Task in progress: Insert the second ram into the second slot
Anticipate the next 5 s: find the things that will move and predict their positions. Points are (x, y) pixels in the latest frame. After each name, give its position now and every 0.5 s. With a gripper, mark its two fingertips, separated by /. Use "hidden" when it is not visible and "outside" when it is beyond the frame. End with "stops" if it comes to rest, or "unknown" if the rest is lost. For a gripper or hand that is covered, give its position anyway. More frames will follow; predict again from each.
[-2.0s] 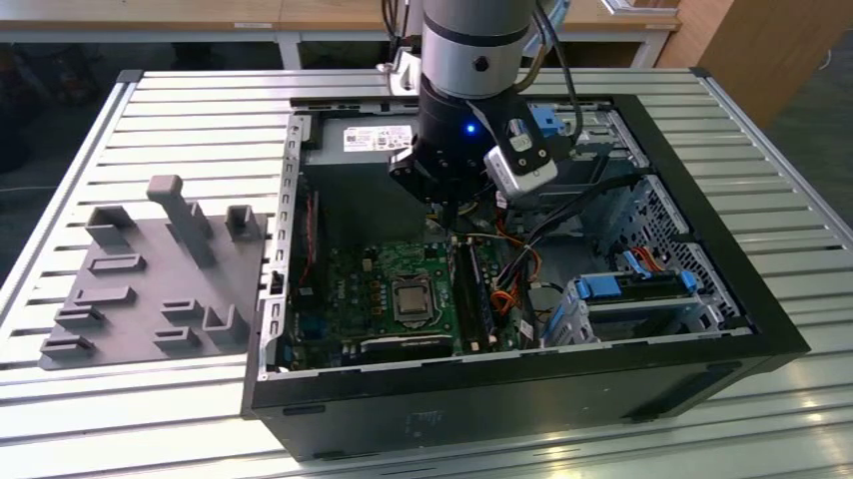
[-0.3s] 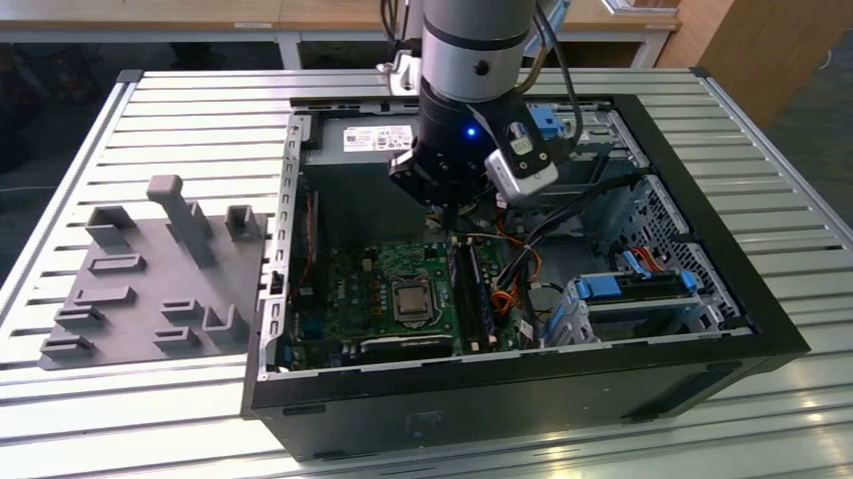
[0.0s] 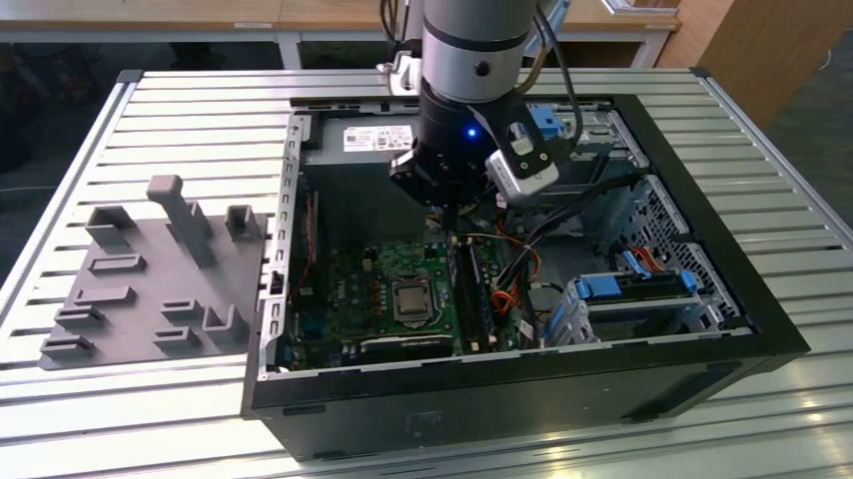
dark RAM stick: (452, 238) (452, 240) (453, 242) (453, 245) (453, 248) (453, 250) stops
black robot gripper: (446, 233)/(456, 233) (447, 235)/(456, 235) (447, 237)/(457, 237) (448, 240)/(457, 240) (449, 242)/(458, 242) (449, 245)/(458, 245) stops

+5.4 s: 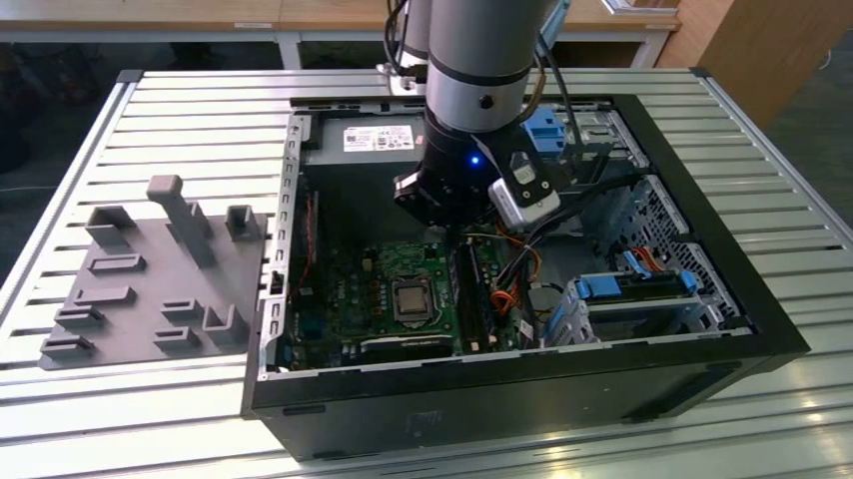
dark RAM stick: (453, 258) (455, 260) (456, 264) (457, 269) (457, 273) (458, 276) (459, 278) (460, 280) stops
black robot gripper: (449, 253)/(458, 253) (451, 255)/(460, 255) (452, 258)/(462, 258) (453, 263)/(462, 263) (453, 268)/(462, 268) (454, 271)/(463, 271) (455, 273)/(464, 273) (456, 275)/(465, 275) stops

